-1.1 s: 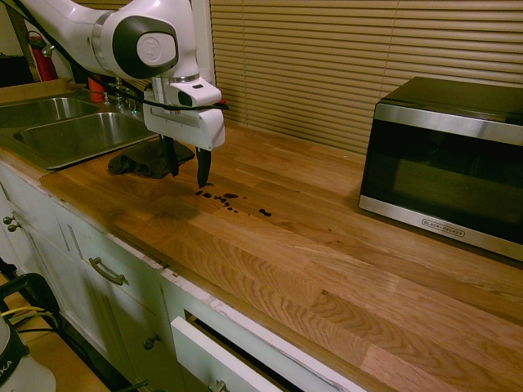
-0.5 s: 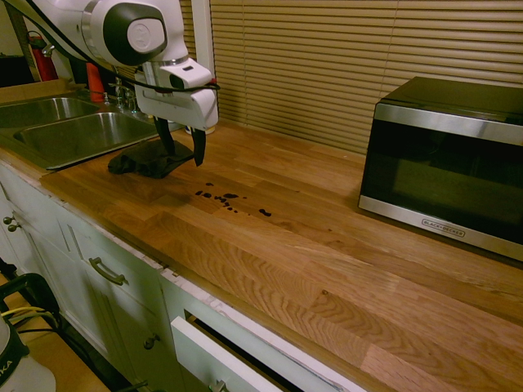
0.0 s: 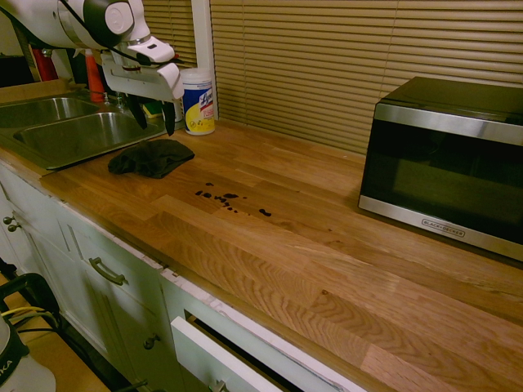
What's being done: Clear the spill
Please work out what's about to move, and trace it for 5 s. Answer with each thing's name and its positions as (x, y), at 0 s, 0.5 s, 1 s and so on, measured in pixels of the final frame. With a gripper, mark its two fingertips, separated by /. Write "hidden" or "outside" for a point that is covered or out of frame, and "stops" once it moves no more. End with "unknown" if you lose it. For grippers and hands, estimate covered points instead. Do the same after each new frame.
dark cloth: (151, 158) (151, 158) (151, 158) (152, 158) (152, 158) (159, 160) (168, 167) (187, 177) (211, 185) (233, 194) (250, 200)
gripper: (172, 131)/(147, 125) (157, 138)/(134, 132) (159, 148)/(138, 143) (160, 153)/(140, 147) (159, 152)/(147, 149) (160, 151)/(155, 149) (170, 157)/(167, 156) (191, 167)/(188, 165) (211, 173)/(209, 171) (236, 183)/(233, 181) (260, 195)/(258, 193)

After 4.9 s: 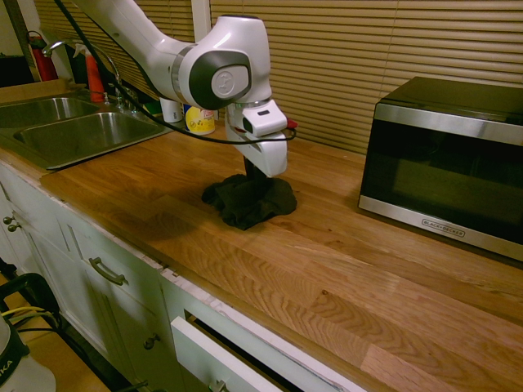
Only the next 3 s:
dark cloth: (249, 200) (249, 200) (223, 185) (196, 171) (168, 157) (152, 150) (150, 151)
gripper: (258, 194)/(256, 192) (256, 190)/(254, 187) (225, 169)/(223, 167) (194, 147)/(191, 146) (166, 141)/(164, 140) (148, 136)/(145, 135) (148, 136)/(145, 135)

